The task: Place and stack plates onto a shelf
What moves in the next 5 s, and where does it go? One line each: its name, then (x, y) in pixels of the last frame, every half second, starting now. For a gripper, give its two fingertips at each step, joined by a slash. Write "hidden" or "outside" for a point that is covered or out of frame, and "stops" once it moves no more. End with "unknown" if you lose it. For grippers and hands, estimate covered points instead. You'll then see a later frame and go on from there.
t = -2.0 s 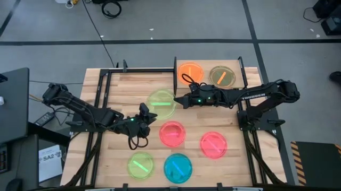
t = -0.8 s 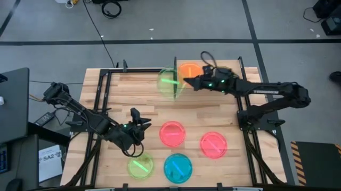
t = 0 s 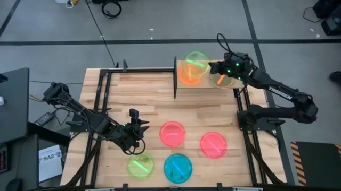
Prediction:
translucent green plate: (196, 64) (191, 71) (191, 72) (190, 73) stops
robot's left gripper: (149, 122)/(149, 126) (149, 122)/(149, 126) (149, 122)/(149, 126) (149, 122)/(149, 126) (149, 122)/(149, 126) (149, 122)/(149, 126) (149, 119)/(150, 123) (151, 117)/(152, 121) (156, 121)/(158, 125) (159, 123)/(161, 126) (159, 126)/(162, 128)
robot's right gripper: (209, 63)/(209, 63) (202, 69)/(202, 69) (203, 69)/(203, 69) (202, 69)/(203, 69) (201, 70)/(203, 70) (199, 71)/(203, 70) (202, 68)/(205, 67) (198, 82)/(199, 79) (195, 96)/(196, 92) (195, 108)/(196, 103) (194, 108)/(195, 104)

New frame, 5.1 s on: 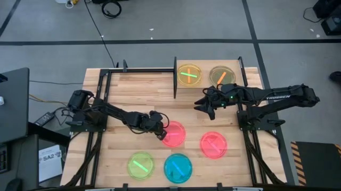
translucent pink plate: (172, 134) (172, 134) (172, 135) (171, 136) (172, 132) (175, 123) (177, 114) (178, 112) stops
robot's left gripper: (160, 126)/(162, 128) (161, 128)/(164, 130) (161, 129)/(163, 131) (163, 128)/(163, 128) (164, 123)/(164, 123) (165, 114)/(165, 114) (167, 105)/(167, 105) stops
robot's right gripper: (194, 108)/(195, 104) (194, 108)/(195, 104) (194, 108)/(195, 104) (194, 108)/(195, 104) (194, 108)/(194, 104) (193, 102)/(195, 98) (188, 103)/(189, 99) (183, 104)/(186, 100) stops

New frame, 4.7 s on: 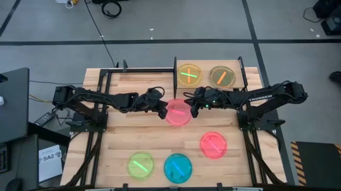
translucent pink plate: (178, 112) (178, 112) (186, 101) (200, 91) (213, 81) (223, 74) (225, 73) (225, 74) (222, 77) stops
robot's left gripper: (167, 103)/(168, 103) (167, 103)/(169, 105) (167, 104)/(169, 106) (167, 104)/(169, 106) (167, 104)/(169, 106) (167, 104)/(169, 106) (167, 104)/(169, 106) (167, 104)/(169, 106) (167, 104)/(169, 106) (168, 108)/(170, 111) (159, 125)/(160, 128)
robot's right gripper: (184, 102)/(184, 102) (185, 101)/(185, 100) (194, 90)/(194, 90) (211, 75)/(211, 75) (227, 70)/(227, 70) (235, 70)/(235, 70) (236, 70)/(236, 70) (236, 70)/(236, 70) (235, 70)/(238, 69) (230, 72)/(236, 71) (221, 81)/(225, 79)

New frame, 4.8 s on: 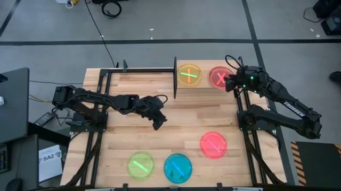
translucent green plate: (141, 166) (141, 166) (141, 166) (141, 166) (141, 166) (141, 166) (141, 166) (143, 163) (148, 156) (154, 142) (162, 127)
robot's left gripper: (166, 117)/(167, 120) (148, 136)/(149, 139) (138, 147)/(139, 150) (133, 149)/(135, 152) (133, 151)/(134, 154) (135, 154)/(137, 157) (135, 155)/(135, 155) (137, 153)/(137, 153) (142, 146)/(142, 146) (146, 132)/(146, 132) (155, 116)/(155, 116)
robot's right gripper: (224, 78)/(228, 76) (219, 84)/(222, 82) (217, 88)/(220, 85) (217, 89)/(220, 86) (217, 89)/(220, 86) (217, 89)/(220, 86) (216, 88)/(219, 86) (214, 87)/(216, 84) (208, 88)/(210, 86) (204, 89)/(207, 86) (196, 90)/(197, 87)

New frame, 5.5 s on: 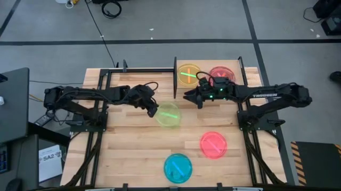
translucent green plate: (168, 115) (169, 114) (170, 113) (171, 112) (172, 112) (172, 112) (172, 112) (172, 109) (178, 94) (188, 75) (189, 73)
robot's left gripper: (158, 106)/(158, 106) (159, 105)/(159, 105) (159, 104)/(159, 105) (160, 103)/(161, 103) (161, 103)/(161, 103) (160, 103)/(162, 104) (161, 102)/(162, 104) (154, 101)/(155, 103) (149, 103)/(150, 106) stops
robot's right gripper: (183, 97)/(184, 94) (177, 103)/(178, 99) (177, 103)/(178, 101) (177, 103)/(177, 101) (177, 102)/(177, 101) (177, 102)/(177, 101) (177, 102)/(177, 101) (178, 99)/(178, 99) (186, 83)/(186, 82) (199, 66)/(200, 66) (199, 65)/(199, 65)

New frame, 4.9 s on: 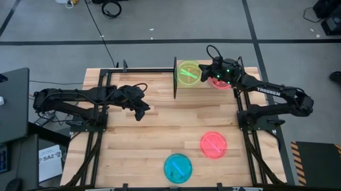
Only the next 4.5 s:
robot's right gripper: (199, 66)/(199, 65) (199, 66)/(200, 65) (200, 66)/(200, 66) (201, 65)/(201, 65) (200, 65)/(201, 65) (199, 66)/(202, 65) (197, 71)/(199, 69) (194, 96)/(194, 93) (205, 126)/(205, 123) (211, 131)/(211, 127)

